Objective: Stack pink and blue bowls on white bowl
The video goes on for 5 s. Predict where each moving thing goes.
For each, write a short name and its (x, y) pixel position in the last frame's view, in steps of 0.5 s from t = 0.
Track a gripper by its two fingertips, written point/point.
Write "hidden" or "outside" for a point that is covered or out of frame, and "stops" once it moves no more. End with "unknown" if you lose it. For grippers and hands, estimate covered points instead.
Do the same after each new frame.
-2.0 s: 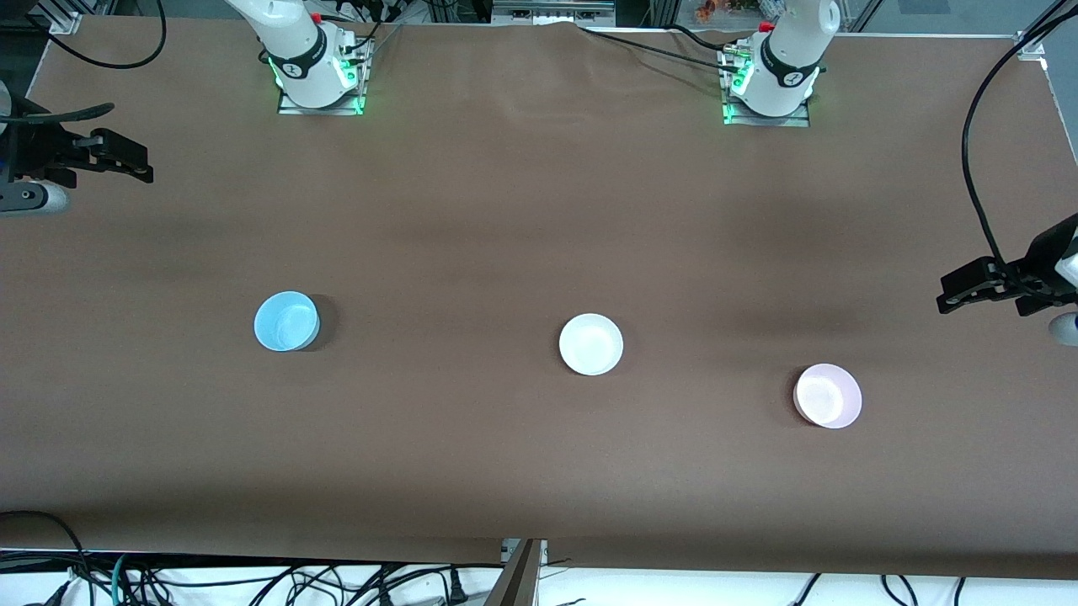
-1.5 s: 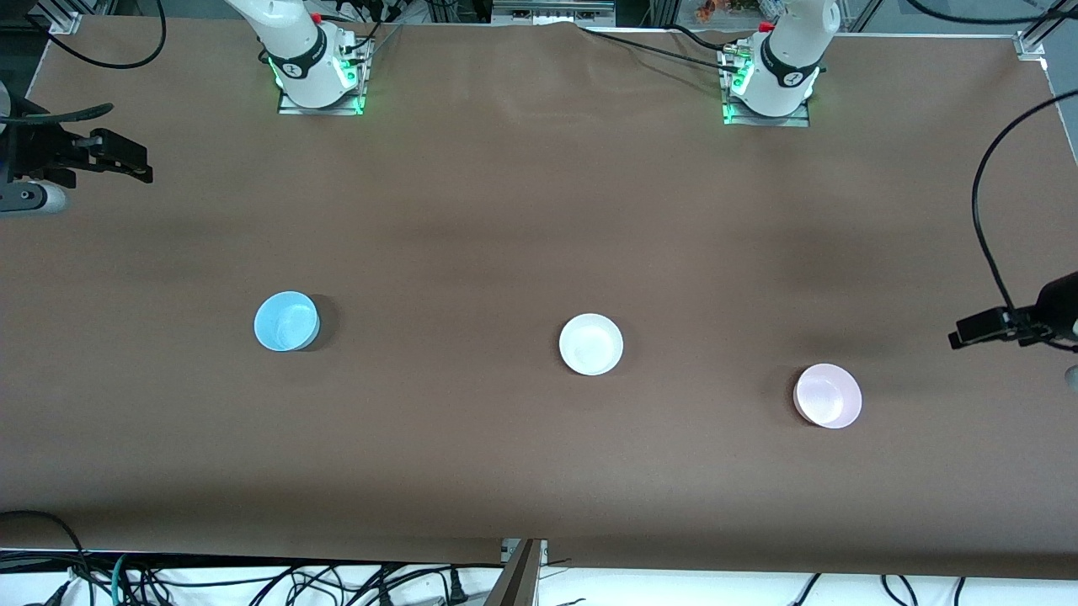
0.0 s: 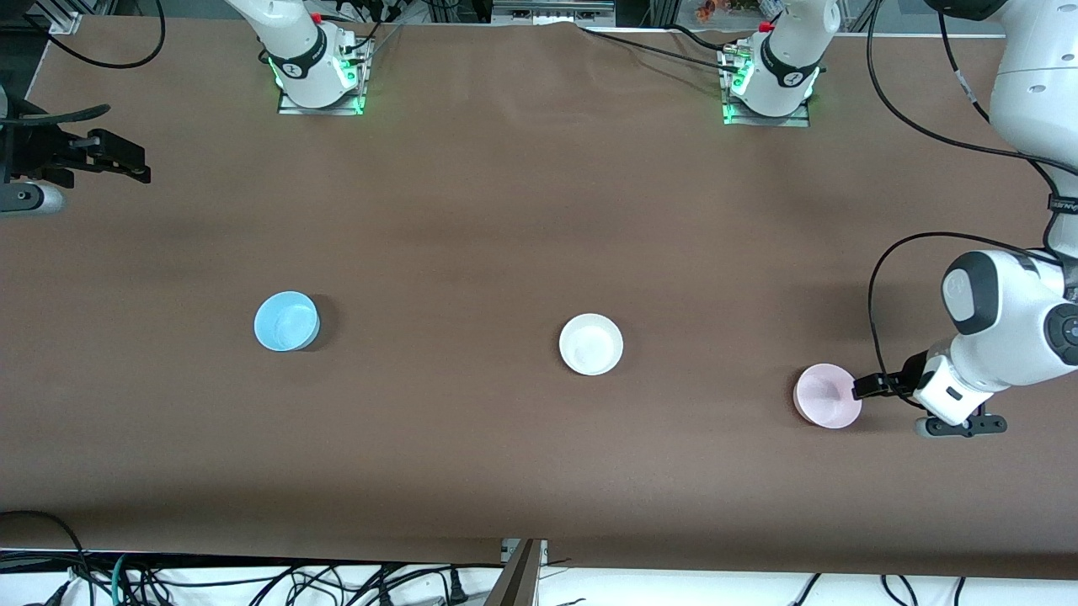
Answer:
pink bowl: (827, 396) (827, 396) (827, 396) (827, 396) (827, 396) (825, 396) (822, 398) (782, 403) (714, 391) (665, 369) (637, 349)
robot's left gripper: (856, 395)/(898, 393) (848, 396)/(888, 394) (841, 397)/(874, 395) (843, 395)/(868, 393) (843, 395)/(858, 394) (850, 396)/(851, 396) (850, 397)/(852, 397) (806, 401)/(807, 401) (736, 384)/(737, 384) (673, 354)/(674, 354) (642, 336)/(643, 335)
robot's right gripper: (75, 181)/(145, 177) (85, 196)/(153, 191) (95, 215)/(160, 212) (100, 237)/(163, 234) (123, 276)/(183, 273) (164, 313)/(218, 310) (179, 319)/(231, 317) (192, 325)/(240, 324) (216, 334)/(259, 335) (224, 331)/(267, 332) (239, 328)/(265, 329)

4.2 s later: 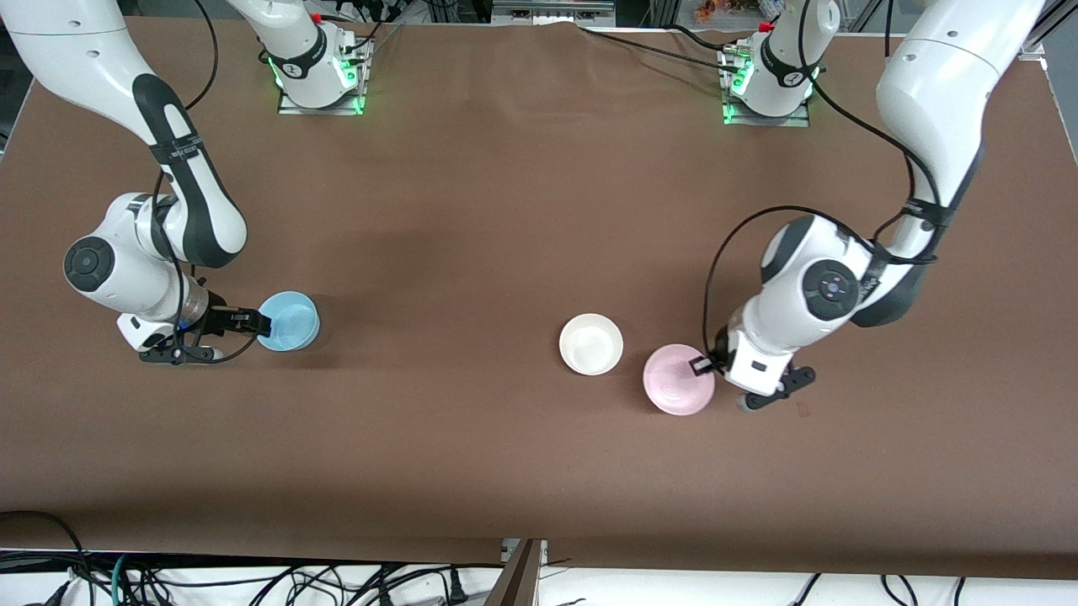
pink bowl: (679, 379) (651, 359) (624, 339) (602, 324) (594, 320) (594, 321) (595, 326) (596, 332) (594, 333) (594, 336) (591, 342)
blue bowl: (286, 322) (285, 322) (284, 322) (282, 322) (284, 320) (288, 316) (284, 313) (282, 307) (296, 304) (309, 303) (316, 301)
robot's left gripper: (700, 367)/(701, 367) (651, 344)/(652, 343) (635, 326)/(636, 325) (624, 315)/(625, 315) (614, 309)/(616, 309) (615, 313)/(616, 312) (620, 320)/(621, 320) (617, 323)/(618, 323) (615, 322)/(616, 322) (617, 326)/(618, 325) (612, 332)/(621, 328)
robot's right gripper: (222, 332)/(265, 333) (231, 329)/(267, 330) (246, 327)/(263, 327) (256, 324)/(257, 324) (256, 323)/(257, 323) (259, 318)/(261, 318) (252, 318)/(254, 318) (249, 311)/(251, 310) (267, 309)/(269, 309) (279, 308)/(281, 308) (282, 308)/(284, 307)

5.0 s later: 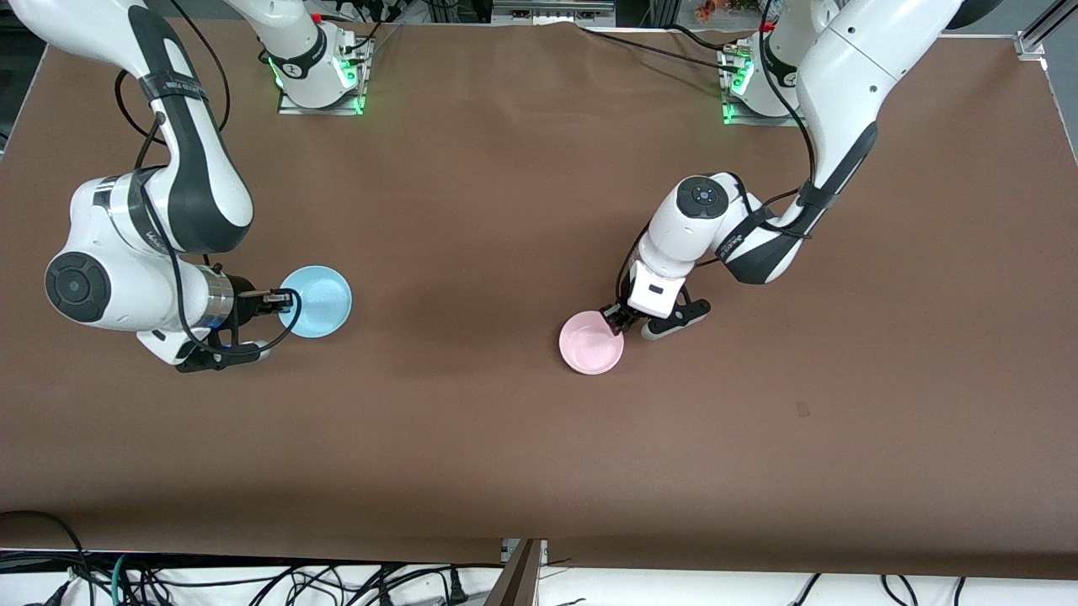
blue bowl: (315, 301) (329, 302) (377, 305) (463, 319) (537, 330) (575, 327) (590, 331) (591, 337) stops
robot's left gripper: (613, 331)/(621, 328) (611, 340)/(624, 334) (645, 371)/(658, 362) (774, 383)/(789, 371) (940, 365)/(965, 352) (1045, 319)/outside (1003, 332)/(1044, 330) (999, 336)/(1049, 335) (995, 335)/(1053, 334) stops
robot's right gripper: (282, 308)/(284, 307) (297, 307)/(298, 307) (345, 308)/(347, 308) (433, 317)/(434, 317) (513, 322)/(514, 323) (556, 320)/(557, 320) (560, 329)/(561, 330) (564, 329)/(568, 329) (549, 327)/(579, 332) (466, 328)/(516, 329) (296, 321)/(357, 308)

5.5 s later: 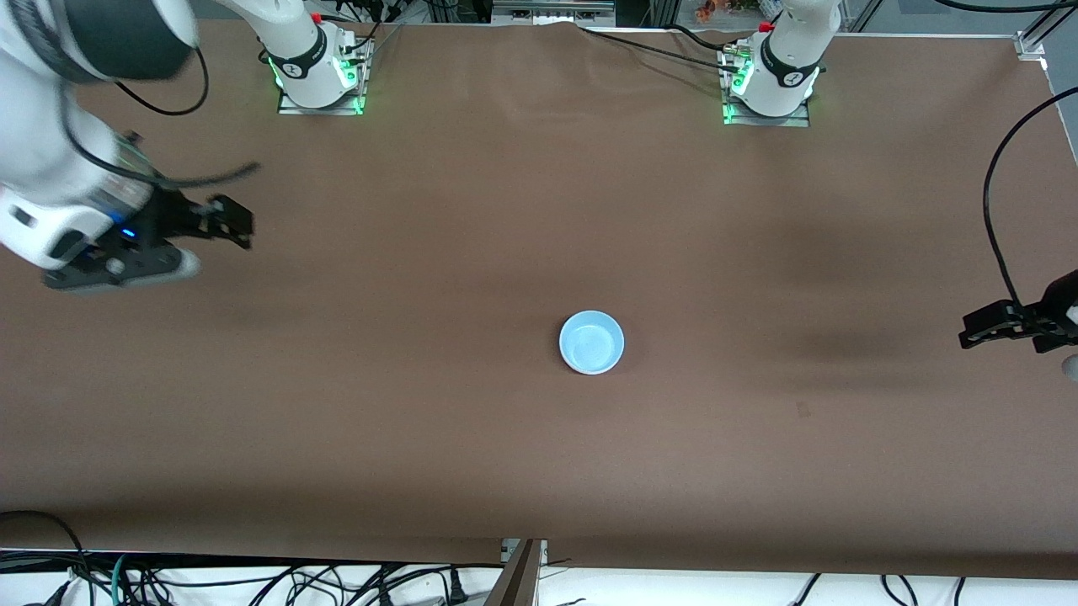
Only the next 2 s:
robot's right gripper: (173, 253)/(243, 243) (49, 181)/(125, 179) (57, 166)/(133, 158) stops

